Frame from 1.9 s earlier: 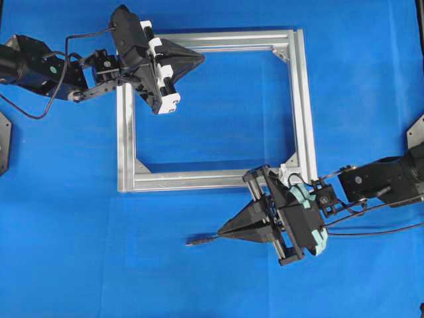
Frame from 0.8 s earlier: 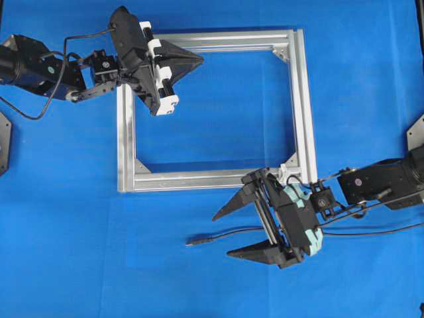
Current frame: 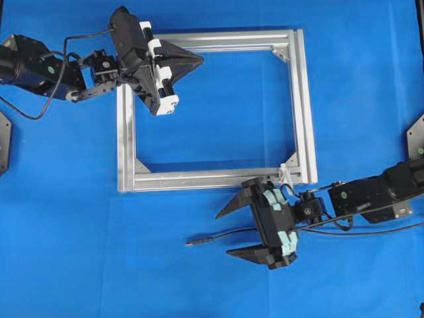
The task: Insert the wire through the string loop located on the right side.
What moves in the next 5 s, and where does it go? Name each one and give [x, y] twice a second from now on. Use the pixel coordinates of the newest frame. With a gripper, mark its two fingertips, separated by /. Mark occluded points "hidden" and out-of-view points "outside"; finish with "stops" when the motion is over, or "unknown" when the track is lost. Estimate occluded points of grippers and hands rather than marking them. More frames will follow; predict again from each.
black wire with plug: [299, 231] [299, 231] [299, 230] [301, 230] [301, 230] [301, 230] [301, 230] [301, 230] [305, 228] [332, 216] [354, 203]
robot's right gripper: [220, 256]/[211, 214] [218, 257]/[209, 216] [214, 237]/[213, 235] [216, 236]/[216, 235] [217, 238]/[217, 237] [219, 238]/[218, 237] [218, 238]/[218, 237] [219, 238]/[218, 237] [220, 238]/[219, 237] [274, 227]/[273, 225] [333, 209]/[332, 208]

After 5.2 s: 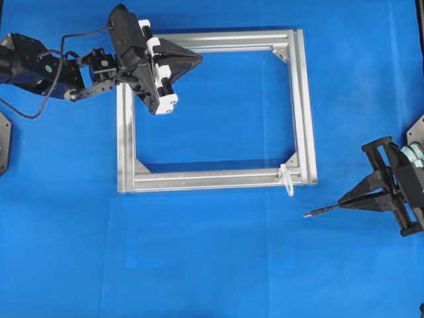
black wire with plug: [362, 197] [360, 176] [359, 168] [359, 168] [359, 168] [359, 168] [356, 169] [350, 171] [344, 173] [340, 174] [340, 174]
robot's left gripper: [196, 61]/[197, 64] [196, 61]/[197, 64] [196, 61]/[197, 64] [196, 61]/[197, 64] [196, 61]/[197, 64] [196, 61]/[197, 64] [196, 61]/[197, 64] [196, 61]/[197, 64] [196, 61]/[197, 64] [196, 62]/[197, 64] [203, 130]/[203, 134]
robot's right gripper: [337, 207]/[336, 206] [330, 185]/[330, 184] [329, 175]/[329, 174] [329, 175]/[329, 174] [329, 175]/[328, 174] [329, 175]/[328, 174] [329, 175]/[328, 173] [317, 174]/[317, 173] [293, 177]/[293, 176] stops

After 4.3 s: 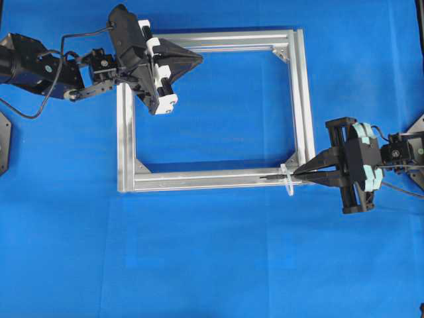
robot's left gripper: [196, 61]/[197, 64] [201, 90]/[202, 93] [197, 186]/[197, 189] [205, 191]/[204, 194] [261, 179]/[261, 182] [273, 179]/[273, 182] [273, 160]/[273, 202] [271, 166]/[271, 207] [271, 166]/[271, 207] [270, 166]/[270, 207] [269, 182]/[269, 189]

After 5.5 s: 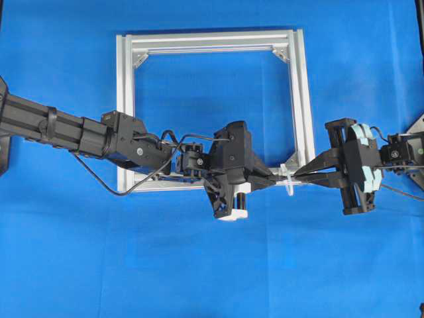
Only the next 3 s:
black wire with plug: [340, 175] [340, 177] [324, 184] [290, 187] [273, 186] [268, 185] [271, 182]
robot's left gripper: [269, 181]/[269, 188] [270, 183]/[270, 189] [239, 183]/[239, 189] [164, 178]/[163, 184] [118, 177]/[117, 183] [116, 176]/[115, 182] [115, 160]/[110, 200]
robot's right gripper: [292, 178]/[292, 177] [295, 200]/[290, 154] stops

